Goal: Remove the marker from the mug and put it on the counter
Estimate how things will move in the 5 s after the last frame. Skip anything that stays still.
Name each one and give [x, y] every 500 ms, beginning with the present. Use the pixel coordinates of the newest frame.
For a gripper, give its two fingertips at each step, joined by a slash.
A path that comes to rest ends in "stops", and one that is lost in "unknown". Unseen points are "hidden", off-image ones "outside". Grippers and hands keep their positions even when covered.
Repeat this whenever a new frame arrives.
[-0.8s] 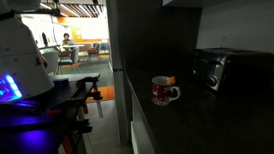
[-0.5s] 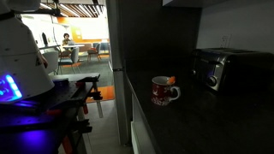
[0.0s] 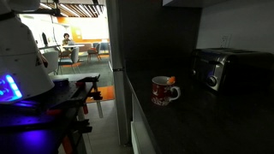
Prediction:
orange marker: [165, 88] [165, 88] [165, 88] [165, 88] [165, 88] [165, 88] [165, 88] [165, 88] hidden [168, 70] [164, 66]
gripper: outside outside/[158, 2] [176, 37]/[166, 37] [176, 39]/[166, 38] [171, 57]/[160, 54] [166, 73]/[160, 69] [166, 78]/[163, 75] [168, 86]/[165, 81] [171, 88]/[170, 86] [173, 68]/[171, 67] [174, 62]/[173, 62]

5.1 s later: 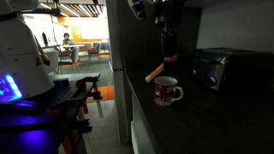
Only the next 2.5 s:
orange marker: [162, 68] [175, 92] [196, 111] [201, 128] stops
gripper: [168, 69]/[167, 68] [180, 95]/[179, 92] [202, 116]/[200, 112] [218, 118]/[207, 105] [220, 89]/[202, 78] [206, 75]/[192, 67]

